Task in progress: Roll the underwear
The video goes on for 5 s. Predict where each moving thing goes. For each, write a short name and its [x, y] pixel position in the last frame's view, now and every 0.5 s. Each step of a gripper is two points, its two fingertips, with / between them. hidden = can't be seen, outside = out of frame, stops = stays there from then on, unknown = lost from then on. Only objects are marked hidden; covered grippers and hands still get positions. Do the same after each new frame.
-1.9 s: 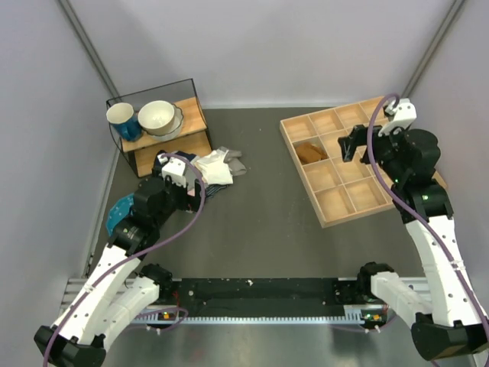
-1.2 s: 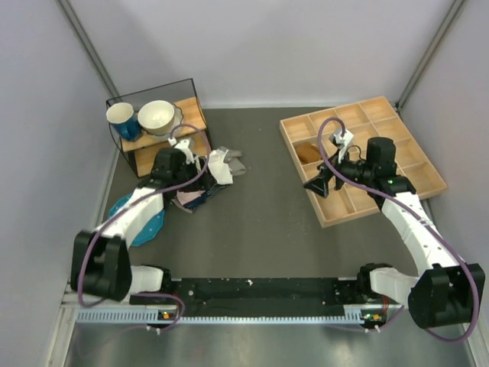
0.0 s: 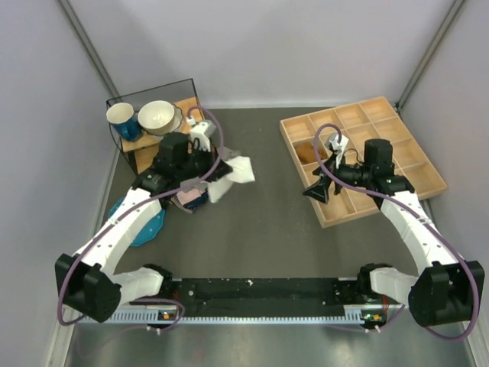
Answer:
white underwear: [229, 177] [233, 186] [236, 196] [239, 205] [243, 215] [246, 225] [249, 234] [252, 241] stops
robot's left gripper: [231, 169]/[231, 169] [230, 225]/[238, 225] [237, 226]/[248, 230] [238, 244]/[248, 249] [249, 239]/[249, 239] [271, 210]/[271, 210] [211, 231]/[220, 231] [202, 202]/[217, 207] [193, 200]/[208, 206] stops
robot's right gripper: [302, 191]/[312, 173] [302, 196]/[310, 178] [291, 224]/[293, 205] [291, 223]/[293, 206] [291, 220]/[293, 204] [298, 205]/[303, 192] [296, 211]/[299, 197] [291, 226]/[290, 212] [281, 221]/[280, 209] [274, 205]/[274, 205] [275, 190]/[279, 182]

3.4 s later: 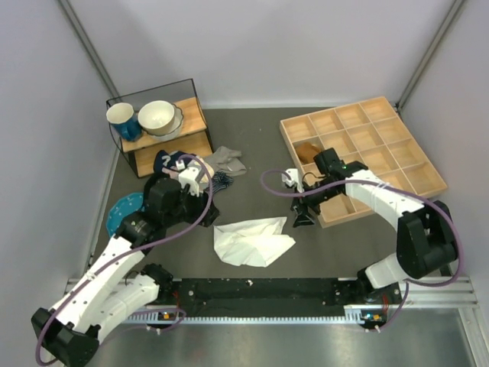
white underwear: [252, 242] [253, 241] [254, 240] [254, 239] [255, 238] [256, 237] [256, 237] [257, 236] stops
robot's left gripper: [205, 207]/[220, 212] [194, 201]/[210, 207] [193, 198]/[208, 205] [193, 198]/[209, 205] [195, 198]/[210, 205] [178, 192]/[196, 197] stops
robot's right gripper: [292, 225]/[291, 211] [282, 224]/[281, 210] [278, 215]/[278, 215] [273, 182]/[277, 175] [269, 206]/[269, 199] [257, 206]/[255, 199] [258, 206]/[257, 203] [256, 201]/[256, 200] [254, 199]/[254, 199] [238, 165]/[239, 159] [263, 212]/[261, 203]

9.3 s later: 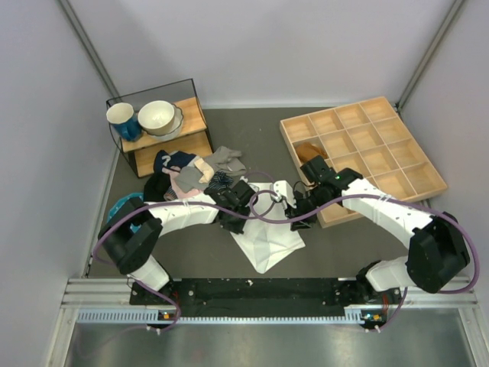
robot's left gripper: [239, 232]/[239, 232] [234, 233]/[234, 233] [226, 242]/[226, 242] [219, 235]/[227, 237] [212, 228]/[229, 232] [216, 227]/[232, 231] [222, 217]/[236, 221] [201, 205]/[217, 213] stops
robot's right gripper: [291, 229]/[291, 221] [291, 229]/[291, 222] [292, 230]/[292, 223] [295, 238]/[294, 230] [295, 249]/[293, 244] [300, 253]/[300, 253] [290, 214]/[289, 207] [283, 203]/[283, 199] [283, 200]/[283, 200] [282, 194]/[282, 194] [281, 192]/[281, 192]

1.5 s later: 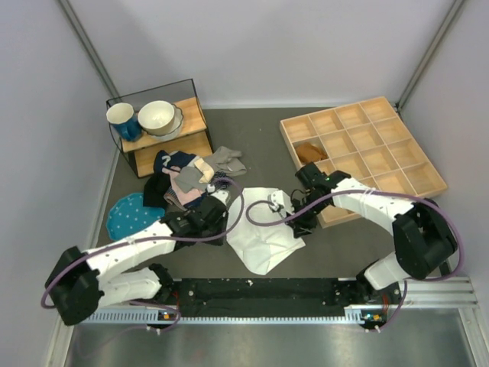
robot's left gripper: [220, 237]/[225, 238] [212, 228]/[229, 232] [215, 227]/[231, 231] [223, 217]/[236, 221] [201, 205]/[217, 212] stops
robot's right gripper: [294, 236]/[293, 229] [295, 250]/[292, 244] [299, 251]/[299, 251] [292, 219]/[292, 211] [283, 203]/[283, 199] [283, 200]/[283, 200] [282, 195]/[282, 195] [281, 192]/[281, 192] stops

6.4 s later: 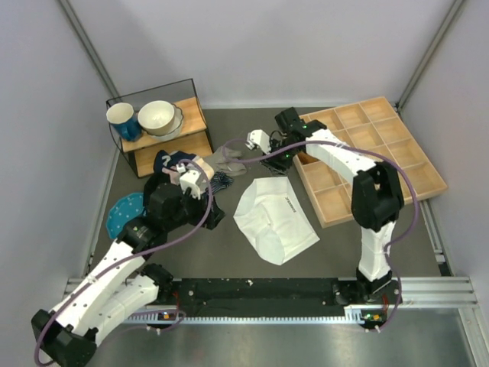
robot's left gripper: [209, 207]/[225, 213] [236, 201]/[250, 204] [243, 184]/[256, 189] [250, 176]/[261, 183] [256, 171]/[264, 177] [258, 172]/[265, 177] [257, 172]/[266, 178] [255, 176]/[265, 182] [252, 175]/[263, 182] [255, 177]/[264, 182] [259, 181]/[260, 181]
robot's right gripper: [272, 174]/[274, 165] [278, 181]/[280, 173] [278, 179]/[279, 175] [280, 179]/[280, 179] stops

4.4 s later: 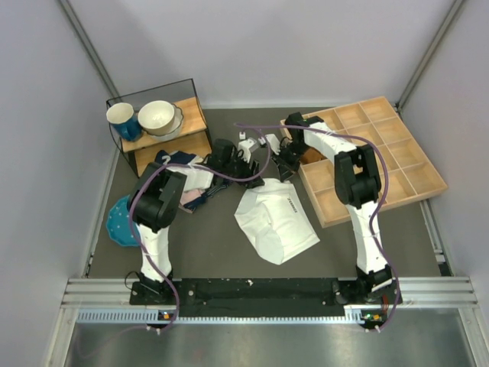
white underwear: [275, 219] [275, 219] [275, 219] [275, 218] [276, 221] [278, 229] [280, 232] [280, 232] [280, 232] [281, 234] [281, 236]
robot's left gripper: [255, 177]/[264, 183] [259, 180]/[261, 181] [260, 182]/[260, 182] [261, 177]/[261, 177] [261, 187]/[261, 187] [269, 212]/[269, 212] [275, 224]/[275, 224] [279, 225]/[279, 225] [283, 217]/[283, 217] [288, 230]/[288, 230] [291, 237]/[291, 237]
robot's right gripper: [281, 182]/[281, 182] [280, 182]/[280, 182] [278, 182]/[278, 182] [278, 174]/[278, 174] [285, 181]/[285, 181] [296, 204]/[296, 204] [303, 218]/[303, 218] [305, 213]/[305, 213] [303, 202]/[303, 202] [311, 222]/[311, 222] [315, 233]/[315, 233]

